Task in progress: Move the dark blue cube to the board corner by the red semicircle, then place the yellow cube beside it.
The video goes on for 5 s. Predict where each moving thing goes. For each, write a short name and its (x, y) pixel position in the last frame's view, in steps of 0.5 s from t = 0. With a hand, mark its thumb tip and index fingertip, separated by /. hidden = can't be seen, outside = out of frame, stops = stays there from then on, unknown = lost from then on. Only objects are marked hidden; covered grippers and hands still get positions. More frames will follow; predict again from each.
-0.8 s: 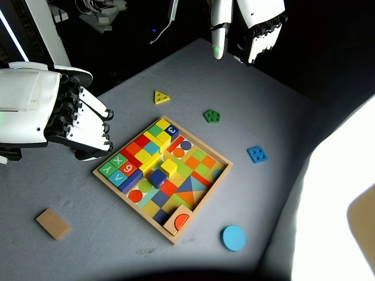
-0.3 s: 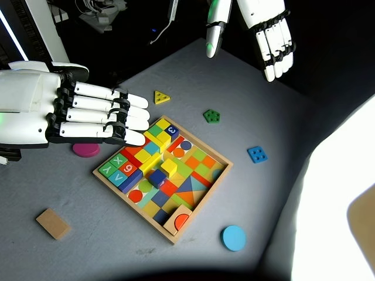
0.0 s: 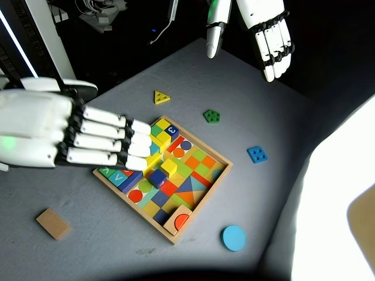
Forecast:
dark blue cube: (158, 179) hidden hidden hidden hidden hidden hidden hidden hidden (162, 217) (162, 217)
left robot hand: (97, 90)/(151, 129) (115, 115)/(160, 164) (131, 129)/(172, 174) (135, 132)/(174, 175) (139, 134)/(177, 176) (142, 135)/(179, 174) (145, 149)/(180, 193) (149, 168)/(179, 212) (146, 173)/(175, 216) (145, 180)/(173, 226) (150, 183)/(178, 234)

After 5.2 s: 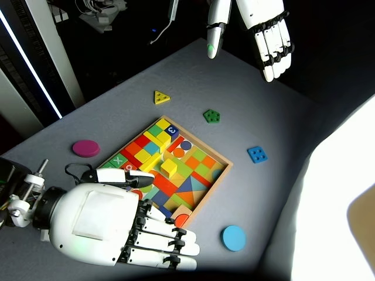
yellow cube: (169, 168) (169, 168) hidden hidden hidden hidden hidden hidden hidden (172, 205) hidden
left robot hand: (154, 179)/(183, 231) (146, 140)/(184, 184) (146, 125)/(185, 163) (150, 127)/(187, 163) (153, 132)/(190, 167) (154, 138)/(189, 174) (158, 152)/(190, 190) (158, 159)/(189, 199) (157, 166)/(187, 205) (160, 170)/(192, 211) (159, 161)/(193, 208)

